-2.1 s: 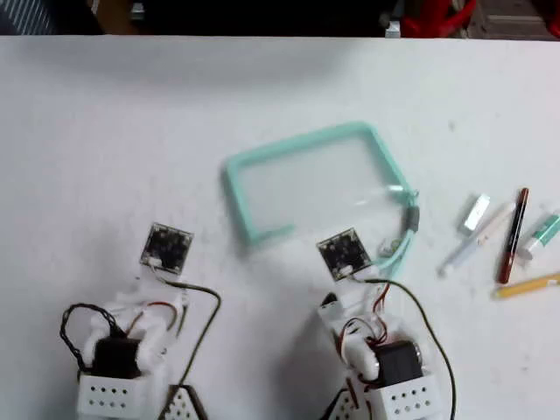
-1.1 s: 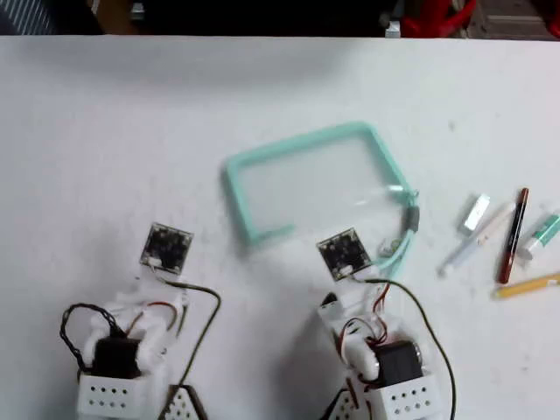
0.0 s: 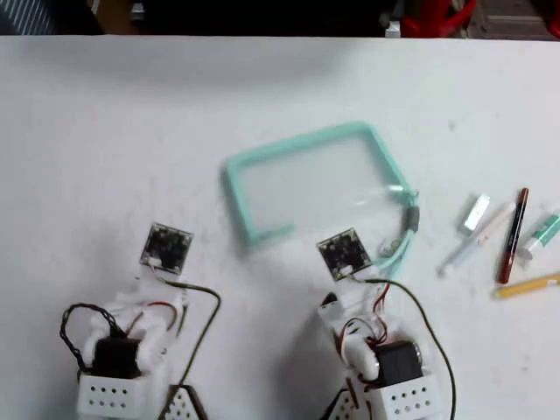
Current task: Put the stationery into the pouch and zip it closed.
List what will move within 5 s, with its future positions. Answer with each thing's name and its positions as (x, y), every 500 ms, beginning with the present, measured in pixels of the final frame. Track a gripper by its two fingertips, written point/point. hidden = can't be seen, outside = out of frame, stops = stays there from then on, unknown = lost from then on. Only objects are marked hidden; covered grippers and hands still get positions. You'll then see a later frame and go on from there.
left gripper: (166, 282)/(174, 284) (166, 282)/(174, 284) (166, 282)/(174, 284) (166, 282)/(174, 284) (166, 282)/(174, 284) (166, 282)/(174, 284) (166, 282)/(174, 284) (166, 282)/(174, 284) (166, 282)/(174, 284) (167, 281)/(175, 283) (161, 256)/(168, 258)

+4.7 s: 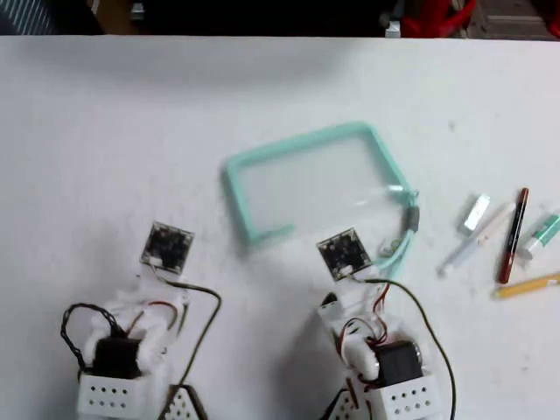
left gripper: (167, 280)/(175, 283) (157, 241)/(163, 242) (160, 172)/(166, 173) (162, 181)/(167, 182) (164, 191)/(168, 191) (173, 207)/(180, 209) (170, 209)/(177, 210) (177, 201)/(184, 203) (180, 197)/(187, 199) (179, 197)/(186, 198) (190, 199)/(197, 200)
right gripper: (336, 290)/(344, 286) (336, 290)/(344, 286) (333, 283)/(340, 279) (331, 279)/(339, 276) (331, 280)/(339, 276) (332, 281)/(340, 278) (344, 303)/(350, 298) (347, 309)/(353, 304) (347, 308)/(353, 303) (345, 299)/(351, 294) (326, 265)/(333, 260)

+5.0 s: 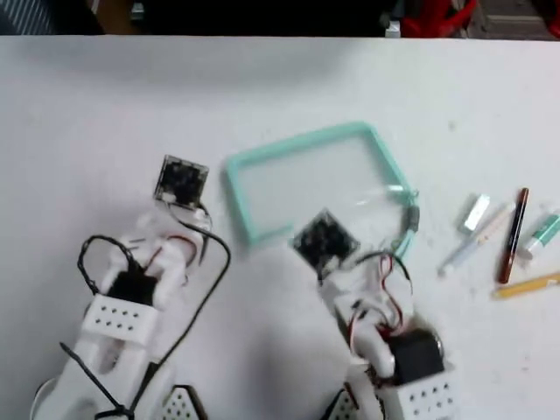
clear zip pouch with teal trim: (313, 182) (313, 182) (313, 182) (313, 182) (308, 182) (277, 182) (255, 184) (247, 186) (248, 184) (248, 184) (248, 180)
left gripper: (190, 199)/(197, 200) (190, 199)/(197, 200) (190, 199)/(197, 200) (190, 199)/(197, 200) (190, 199)/(197, 200) (190, 199)/(197, 200) (190, 199)/(197, 200) (190, 199)/(197, 200) (190, 199)/(197, 200) (190, 199)/(197, 200) (195, 200)/(219, 212)
right gripper: (326, 265)/(333, 260) (320, 203)/(329, 199) (356, 197)/(369, 194) (385, 199)/(404, 199) (394, 197)/(410, 199) (359, 204)/(371, 203) (334, 225)/(347, 220) (323, 239)/(339, 230) (311, 236)/(329, 225) (311, 234)/(321, 227) (314, 227)/(321, 222)

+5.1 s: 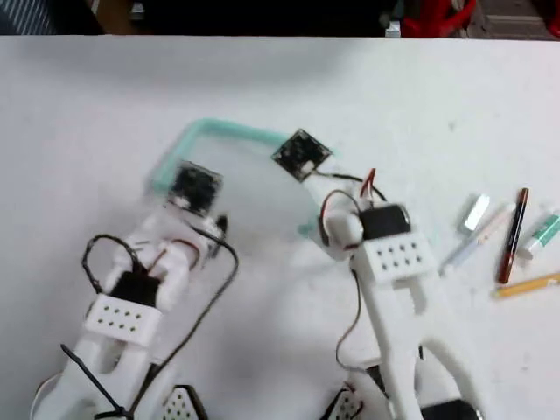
clear zip pouch with teal trim: (248, 178) (254, 181) (257, 188) (251, 187) (245, 192) (255, 205) (260, 212) (258, 213) (260, 208) (262, 203) (261, 201)
left gripper: (196, 200)/(225, 214) (213, 220)/(244, 249) (212, 222)/(240, 244) (218, 225)/(246, 246) (217, 222)/(245, 244) (220, 217)/(246, 239) (222, 215)/(249, 236) (222, 213)/(250, 234) (228, 214)/(256, 228) (233, 212)/(270, 228) (232, 206)/(274, 226)
right gripper: (315, 226)/(322, 220) (319, 213)/(326, 207) (314, 197)/(321, 191) (280, 178)/(288, 172) (258, 181)/(266, 175) (245, 212)/(253, 205) (232, 227)/(240, 220) (219, 229)/(227, 222) (244, 212)/(252, 206) (262, 191)/(270, 185) (263, 176)/(270, 171)

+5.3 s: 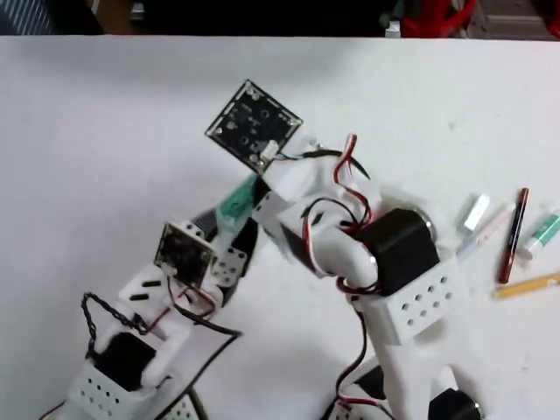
clear zip pouch with teal trim: (257, 200) (260, 199) (258, 205) (255, 211) (249, 211) (243, 207) stops
left gripper: (229, 204)/(255, 215) (229, 213)/(250, 219) (228, 217)/(250, 224) (227, 221)/(249, 230) (220, 220)/(243, 225) (212, 213)/(236, 215) stops
right gripper: (256, 178)/(263, 173) (263, 174)/(271, 169) (287, 159)/(295, 154) (311, 145)/(318, 139) (338, 137)/(354, 131) (426, 157)/(448, 156) (495, 192)/(518, 199) (529, 224)/(553, 239) (527, 242)/(544, 257) (530, 236)/(545, 249) (525, 216)/(541, 227)

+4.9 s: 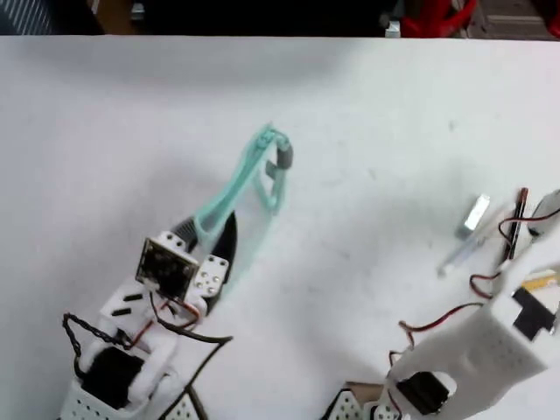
green and white glue stick: hidden (513, 140) (296, 105) (259, 117) (223, 129) (210, 134) (205, 143) hidden hidden hidden hidden
left gripper: (210, 210)/(235, 211) (210, 210)/(235, 211) (211, 218)/(255, 227) (210, 217)/(253, 227) (208, 217)/(251, 228) (208, 217)/(250, 228) (209, 218)/(252, 228) (210, 218)/(253, 229) (211, 219)/(251, 230) (208, 217)/(245, 225) (202, 215)/(240, 217)
right gripper: (532, 230)/(546, 242) (499, 161)/(522, 165) (291, 150)/(321, 140) (259, 159)/(287, 147) (227, 168)/(254, 154) (219, 171)/(242, 155) (222, 185)/(239, 166) (227, 195)/(243, 178) (232, 198)/(255, 178) (303, 193)/(330, 177) (419, 183)/(444, 179)

